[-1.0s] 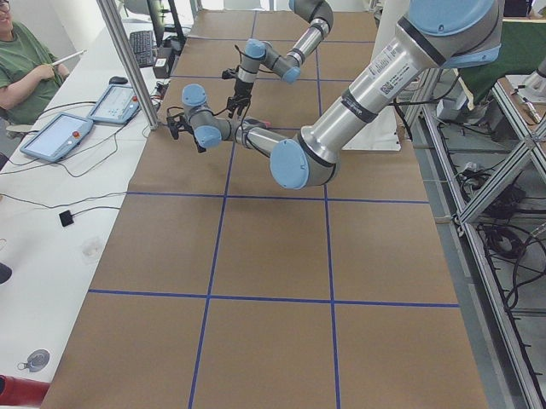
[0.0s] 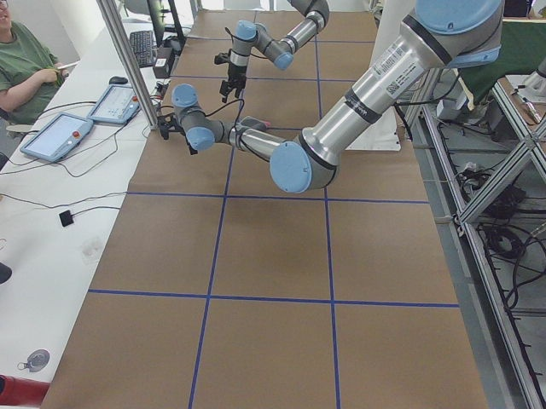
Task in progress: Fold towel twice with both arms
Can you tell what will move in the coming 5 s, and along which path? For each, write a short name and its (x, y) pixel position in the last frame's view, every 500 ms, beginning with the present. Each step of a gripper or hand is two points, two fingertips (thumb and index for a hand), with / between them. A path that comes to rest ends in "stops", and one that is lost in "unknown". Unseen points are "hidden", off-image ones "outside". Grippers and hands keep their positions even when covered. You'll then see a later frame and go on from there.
hand on the left: (55, 68)/(58, 72) (57, 72)/(60, 76) (46, 62)/(51, 66) (33, 50)/(40, 55) (23, 40)/(31, 46) outside outside outside outside (18, 42)/(27, 49) (18, 43)/(27, 50)
robot's left gripper: (193, 153)/(189, 134) (163, 171)/(164, 151) (144, 220)/(155, 197) (154, 278)/(169, 249) (188, 338)/(203, 306) (203, 310)/(215, 279) (226, 292)/(236, 262) (230, 292)/(239, 263) (230, 294)/(240, 264) (231, 290)/(241, 261) (232, 289)/(242, 260)
robot's right gripper: (224, 102)/(236, 98) (226, 72)/(233, 62) (237, 35)/(240, 26) (246, 19)/(250, 11) (259, 19)/(263, 11) (269, 15)/(272, 8) (272, 10)/(275, 4) (277, 6)/outside (278, 6)/outside (276, 8)/(278, 1) (275, 12)/(277, 5)

